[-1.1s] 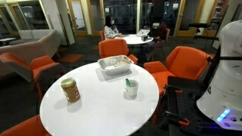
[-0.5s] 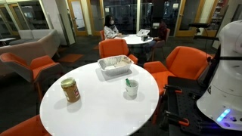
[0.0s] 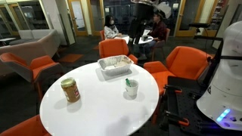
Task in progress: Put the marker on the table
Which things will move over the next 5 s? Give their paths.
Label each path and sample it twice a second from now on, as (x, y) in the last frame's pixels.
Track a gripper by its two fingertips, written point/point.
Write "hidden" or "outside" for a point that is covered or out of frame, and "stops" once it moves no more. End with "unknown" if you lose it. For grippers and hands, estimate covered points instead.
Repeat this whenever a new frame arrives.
gripper: (135, 44)/(129, 46) (136, 56)/(130, 61) (133, 67)/(128, 70) (131, 75)/(129, 77) (133, 78)/(130, 80) (133, 80)/(130, 82) (133, 82)/(131, 84) (131, 84)/(130, 86) (129, 84)/(129, 85) stops

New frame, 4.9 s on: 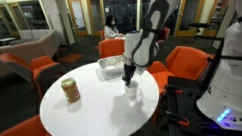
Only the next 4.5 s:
green marker: (129, 87) (131, 85) (130, 83) (127, 83) (121, 85) (111, 90) (108, 96) stops
gripper: (128, 84)/(127, 85) (129, 81)/(129, 82) (129, 72)/(128, 73) (125, 79)/(125, 80) (119, 81)/(118, 82) (109, 86)/(108, 87) (106, 89)/(103, 92) (102, 80)/(94, 85) (105, 71)/(96, 78) (108, 66)/(100, 73)

